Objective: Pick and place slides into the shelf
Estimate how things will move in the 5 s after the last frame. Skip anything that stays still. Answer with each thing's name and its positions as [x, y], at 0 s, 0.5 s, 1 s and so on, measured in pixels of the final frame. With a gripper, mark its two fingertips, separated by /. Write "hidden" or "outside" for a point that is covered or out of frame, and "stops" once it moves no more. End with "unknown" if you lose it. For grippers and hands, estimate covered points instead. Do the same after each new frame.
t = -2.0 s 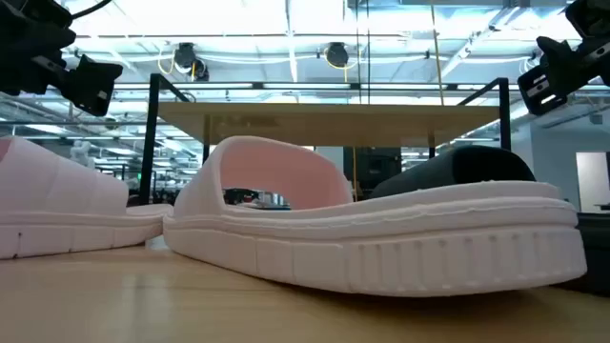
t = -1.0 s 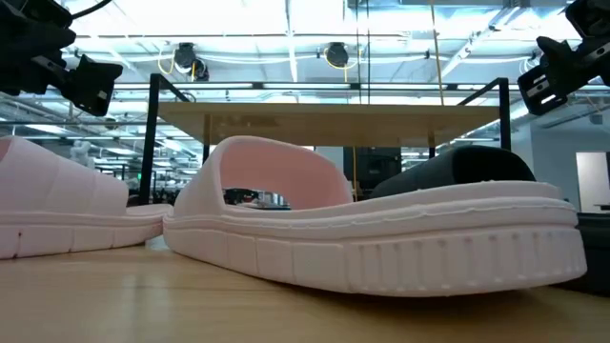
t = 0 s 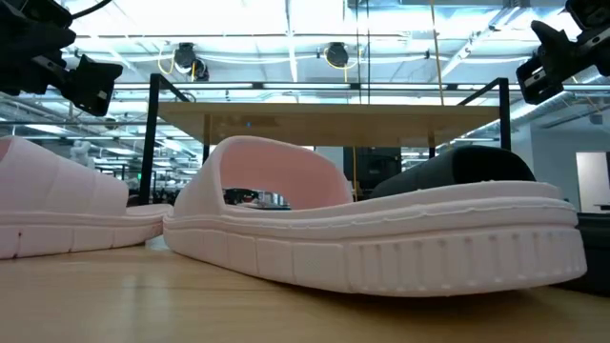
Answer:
robot's left gripper: [117, 74]/[68, 43] [128, 66]/[87, 35] [127, 8]/outside [128, 5]/outside outside outside [86, 30]/outside [42, 123]/outside [40, 154]/outside [67, 151]/outside [74, 163]/[0, 175]
robot's right gripper: outside/[528, 28] outside outside outside outside stops

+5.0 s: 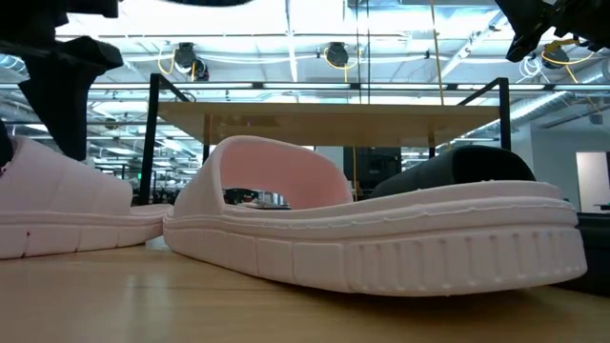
pink slide sandal: [64, 203] [69, 202] [84, 104] [190, 12] [250, 15] [270, 22] [256, 47] [233, 76] [224, 82] [220, 83] [216, 83]
robot's left gripper: [74, 163]/[0, 175] [52, 177]/[25, 182] [80, 106]/[79, 106] outside [256, 2]/[256, 2] [283, 14]/[283, 14] [255, 53]/[255, 53] [242, 79]/[242, 79] [233, 90]/[233, 90] stops
robot's right gripper: outside outside outside outside outside outside outside outside/[479, 3] stops

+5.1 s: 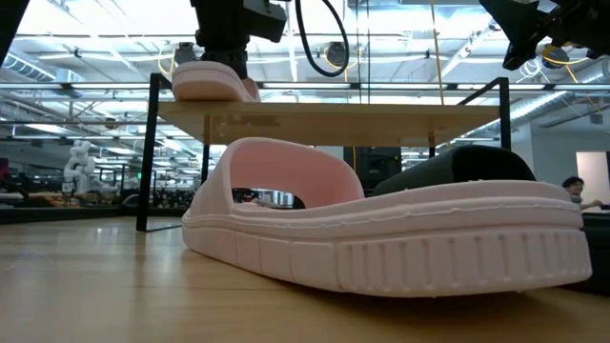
robot's left gripper: [231, 94]/[231, 94] [230, 95]/[230, 95] [228, 96]/[228, 97] [226, 99]/[226, 100] [225, 96]/[225, 104] [223, 89]/[223, 98] [225, 41]/[225, 44] outside outside outside outside
robot's right gripper: outside/[479, 3] outside/[479, 3] outside/[480, 3] outside/[480, 3] outside/[480, 3] outside/[480, 3] outside outside outside [329, 22]/[309, 46] [318, 100]/[306, 107]

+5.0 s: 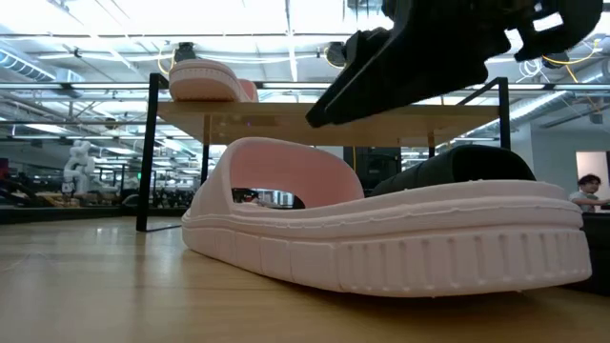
pink slide sandal: [381, 225] [381, 225] [381, 224] [381, 221] [372, 193] [333, 102] [289, 53] [246, 3] [285, 2] [297, 31] [292, 41]
robot's right gripper: [318, 100]/[306, 107] [313, 114]/[304, 119] [314, 132]/[306, 135] [302, 160]/[299, 155] [298, 157]/[298, 155] [265, 97]/[265, 97] [267, 6]/[267, 6] outside outside [319, 10]/[319, 10] [309, 18]/[309, 18]

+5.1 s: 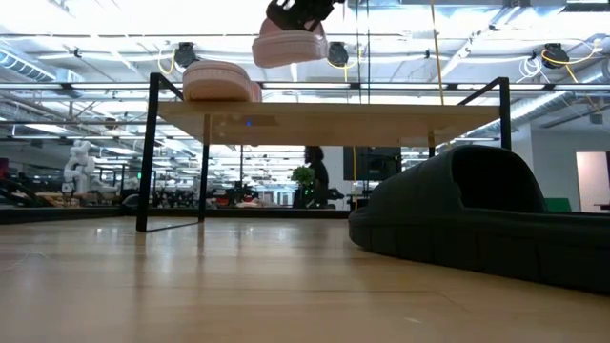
pink slide sandal: [221, 83] [221, 83] [221, 83] [221, 83] [221, 83] [220, 83] [220, 83] [219, 83] [211, 83] [205, 78] [203, 78]
pink slide sandal: [290, 42] [296, 45] [295, 61] [295, 74] [293, 79] [288, 77] [288, 76] [288, 79] [279, 84] [276, 81] [274, 81]
wooden shelf with black metal frame: [326, 135] [326, 135] [326, 135] [326, 135] [326, 135] [326, 135] [326, 135] [325, 135] [319, 135] [315, 133] [313, 133]
robot's right gripper: [310, 21]/[310, 21] [315, 23]/[315, 23] [323, 39]/[323, 39] [313, 64]/[313, 64] [313, 74]/[313, 74] [309, 78]/[309, 78] [310, 80]/[310, 80] [310, 84]/[310, 84] [301, 87]/[301, 87] [300, 83]/[300, 83] [295, 85]/[296, 85]

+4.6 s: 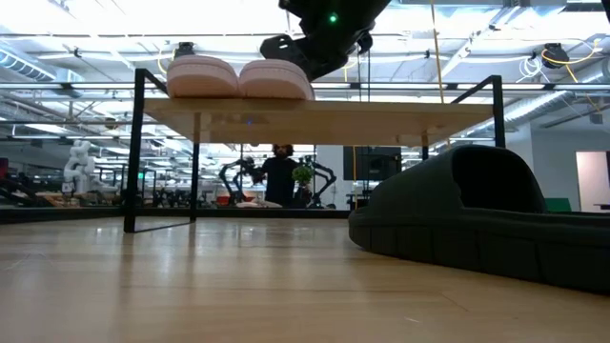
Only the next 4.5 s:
robot's right gripper: [299, 84]/[299, 84] [294, 86]/[296, 86] [290, 87]/[299, 84] [285, 85]/[299, 80] [276, 68]/[292, 62] outside outside outside/[469, 16] outside/[574, 94] outside

